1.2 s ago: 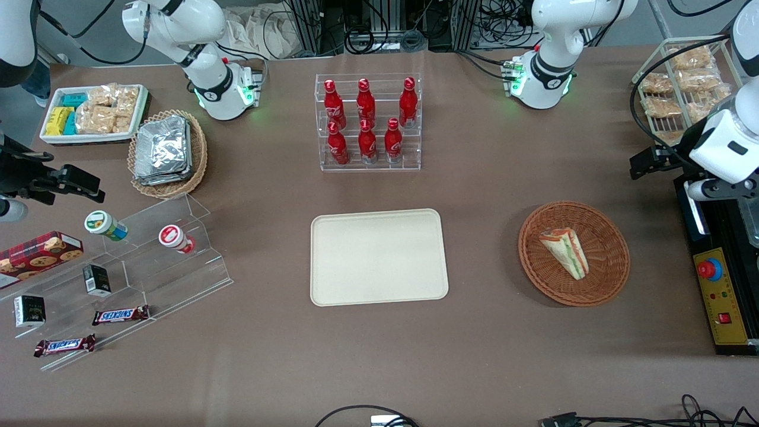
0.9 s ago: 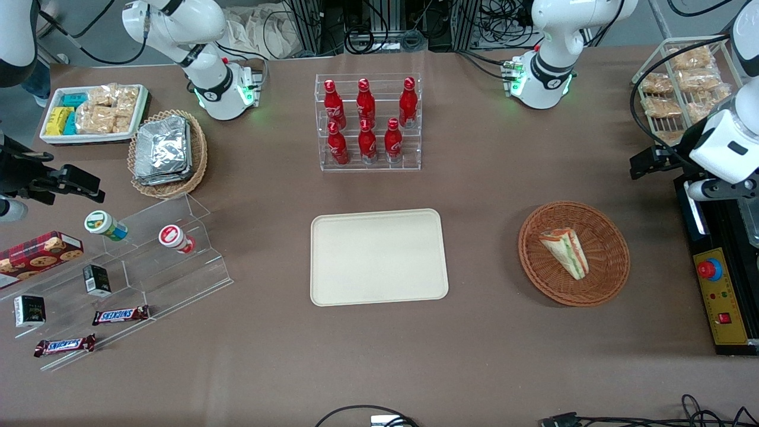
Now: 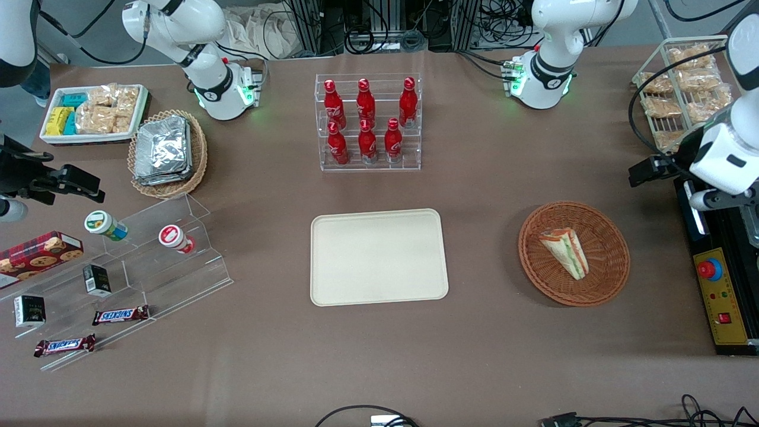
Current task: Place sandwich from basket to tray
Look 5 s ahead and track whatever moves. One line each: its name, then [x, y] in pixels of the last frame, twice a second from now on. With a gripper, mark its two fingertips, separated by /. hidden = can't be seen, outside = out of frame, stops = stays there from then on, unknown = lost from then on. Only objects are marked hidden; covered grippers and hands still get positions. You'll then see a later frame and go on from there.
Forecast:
gripper: [633, 182]/[679, 174] [615, 217]/[653, 202] [591, 250]/[621, 231] [566, 267]/[591, 247] [552, 264]/[575, 244] [549, 256]/[562, 244] [564, 249]/[571, 244] [553, 238]/[563, 236] [477, 238]/[487, 237] [428, 240]/[438, 240] [418, 241]/[429, 241]

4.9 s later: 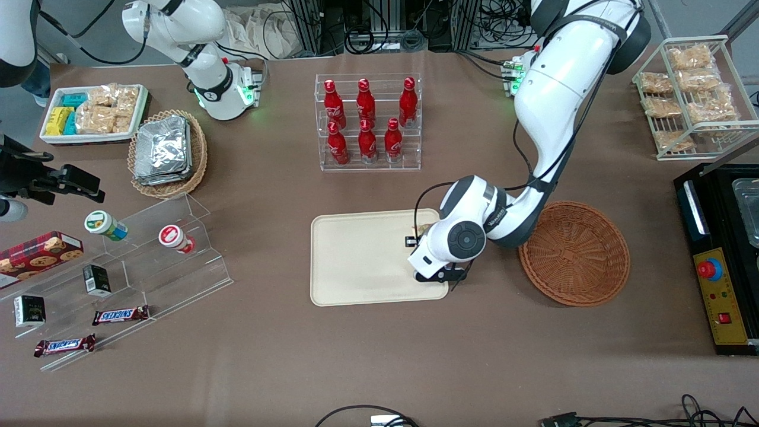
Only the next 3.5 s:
gripper: [418, 242]/[428, 241] [413, 242]/[434, 242] [414, 251]/[446, 250] [508, 238]/[546, 230] [614, 190]/[660, 184] [627, 174]/[674, 169] [620, 168]/[667, 163] [619, 165]/[666, 160]

